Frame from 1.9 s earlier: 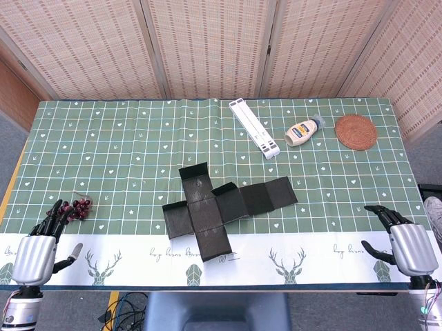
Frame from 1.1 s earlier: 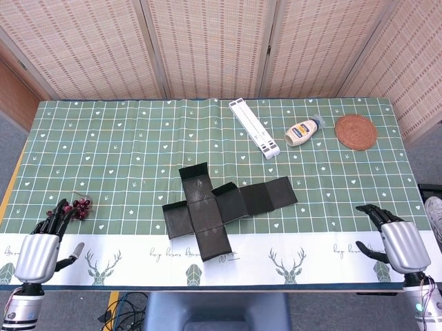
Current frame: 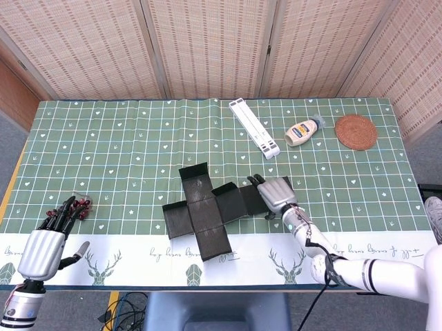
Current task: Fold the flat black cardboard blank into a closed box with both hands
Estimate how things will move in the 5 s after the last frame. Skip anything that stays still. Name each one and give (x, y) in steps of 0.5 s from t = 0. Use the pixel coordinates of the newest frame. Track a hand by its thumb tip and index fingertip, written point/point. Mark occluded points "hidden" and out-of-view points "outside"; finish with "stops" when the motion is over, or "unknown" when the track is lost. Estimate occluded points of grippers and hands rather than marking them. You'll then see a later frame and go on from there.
left robot hand: (88, 242)/(84, 206) (87, 243)/(83, 208) (91, 238)/(90, 206) (118, 222)/(125, 187) (138, 210)/(151, 173) (147, 206)/(161, 171) (158, 210)/(174, 175) (165, 218)/(180, 179) (178, 226)/(189, 183) (188, 231)/(194, 183) (194, 234)/(200, 187)
right robot hand: (265, 218)/(247, 177) (258, 217)/(240, 181) (256, 214)/(240, 182) (255, 213)/(241, 182) (254, 212)/(240, 181) (253, 212)/(238, 181) (247, 210)/(234, 178) (244, 211)/(231, 179) (244, 213)/(230, 182) (244, 215)/(228, 185) (243, 217)/(225, 189)

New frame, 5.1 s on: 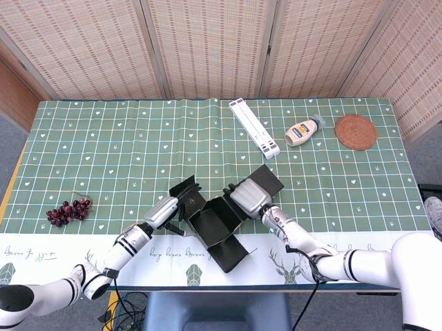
black cardboard box blank: (221, 212) (222, 216) (222, 219) (220, 221) (220, 224) (218, 224) (217, 223) (209, 218) (198, 203) (188, 185) (188, 184)
left robot hand: (195, 234)/(201, 188) (197, 239)/(204, 193) (199, 244)/(207, 199) (200, 248)/(211, 204) (201, 250)/(209, 211) (201, 252)/(205, 214) (202, 251)/(203, 214) (194, 245)/(193, 208) (183, 227)/(180, 193) (175, 207)/(168, 175) (174, 205)/(168, 174)
right robot hand: (242, 217)/(224, 190) (240, 219)/(220, 197) (237, 221)/(216, 200) (233, 223)/(212, 202) (231, 225)/(209, 203) (229, 225)/(200, 201) (230, 226)/(199, 203) (242, 221)/(213, 190) (260, 222)/(239, 183) (261, 222)/(248, 180) (239, 215)/(230, 173)

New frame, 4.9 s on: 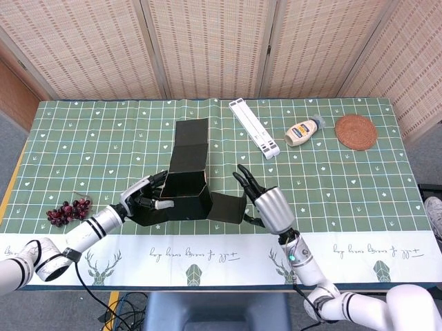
black cardboard box blank: (188, 183) (187, 188) (192, 193) (197, 199) (203, 207) (206, 208) (208, 208) (209, 209) stops
left robot hand: (173, 203)/(168, 172) (175, 214)/(170, 179) (182, 224)/(180, 186) (189, 233)/(187, 195) (193, 242)/(194, 204) (194, 245)/(197, 205) (196, 246)/(198, 205) (196, 247)/(199, 205) (197, 247)/(200, 206) (198, 248)/(200, 208) (198, 249)/(201, 210)
right robot hand: (242, 216)/(233, 173) (227, 212)/(215, 172) (221, 213)/(203, 181) (214, 223)/(190, 198) (211, 234)/(187, 214) (213, 237)/(190, 221) (215, 240)/(195, 225) (215, 241)/(195, 228) (216, 242)/(196, 230) (217, 243)/(197, 231) (217, 245)/(202, 236)

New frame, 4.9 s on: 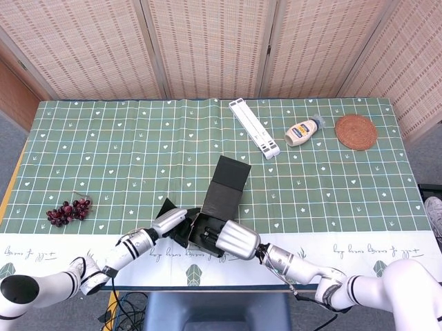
black cardboard box blank: (211, 211) (212, 212) (213, 214) (212, 212) (211, 206) (212, 206) (208, 205) (194, 202) (191, 204) stops
left robot hand: (198, 248)/(201, 210) (200, 250)/(202, 211) (200, 251)/(202, 213) (202, 250)/(202, 212) (200, 246)/(202, 204) (191, 242)/(194, 196) (182, 239)/(185, 190) (176, 240)/(177, 189) (175, 240)/(177, 189) (174, 240)/(176, 188) (167, 236)/(166, 184)
right robot hand: (217, 244)/(200, 235) (218, 248)/(210, 241) (219, 249)/(211, 244) (222, 247)/(214, 242) (224, 241)/(205, 226) (242, 238)/(222, 216) (248, 229)/(227, 203) (227, 211)/(206, 185) (231, 223)/(215, 188) (229, 236)/(218, 193) (216, 234)/(208, 194)

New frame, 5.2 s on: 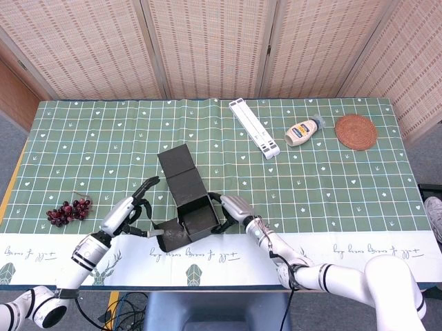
black cardboard box blank: (188, 201) (210, 177) (224, 166) (219, 172) (217, 179) (214, 181) (210, 186) (205, 191) (203, 193) stops
left robot hand: (164, 232)/(160, 180) (154, 219)/(145, 167) (162, 213)/(154, 161) (178, 209)/(178, 161) (192, 211)/(196, 165) (197, 217)/(203, 177) (196, 221)/(209, 195) (193, 232)/(205, 209) (191, 237)/(204, 217) (191, 241)/(204, 223) (192, 242)/(204, 226)
right robot hand: (212, 232)/(207, 194) (226, 213)/(235, 178) (235, 206)/(249, 172) (230, 211)/(244, 177) (224, 218)/(236, 182) (219, 222)/(230, 185) (217, 225)/(225, 189) (216, 230)/(221, 193) (217, 232)/(221, 195) stops

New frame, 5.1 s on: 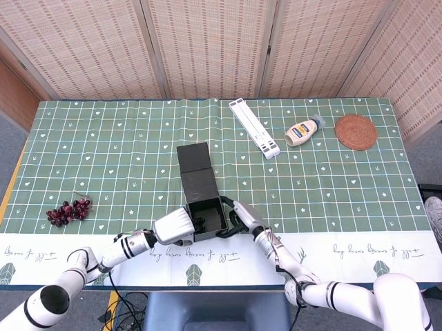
black cardboard box blank: (202, 195) (204, 192) (211, 188) (208, 185) (204, 186) (204, 187) (204, 187) (204, 187) (205, 184) (207, 181) (208, 178)
left robot hand: (192, 242)/(204, 227) (189, 241)/(206, 221) (185, 237)/(202, 211) (178, 232)/(189, 193) (173, 234)/(179, 188) (174, 239)/(176, 189) (176, 234)/(170, 189) (189, 234)/(181, 193) (197, 228)/(188, 188) (201, 226)/(191, 188) (203, 220)/(192, 182)
right robot hand: (215, 235)/(220, 197) (217, 232)/(222, 195) (222, 228)/(227, 191) (219, 225)/(224, 184) (218, 230)/(221, 188) (228, 233)/(230, 187) (249, 215)/(255, 163) (257, 214)/(263, 161) (262, 212)/(270, 160) (264, 211)/(272, 159) (264, 210)/(274, 159)

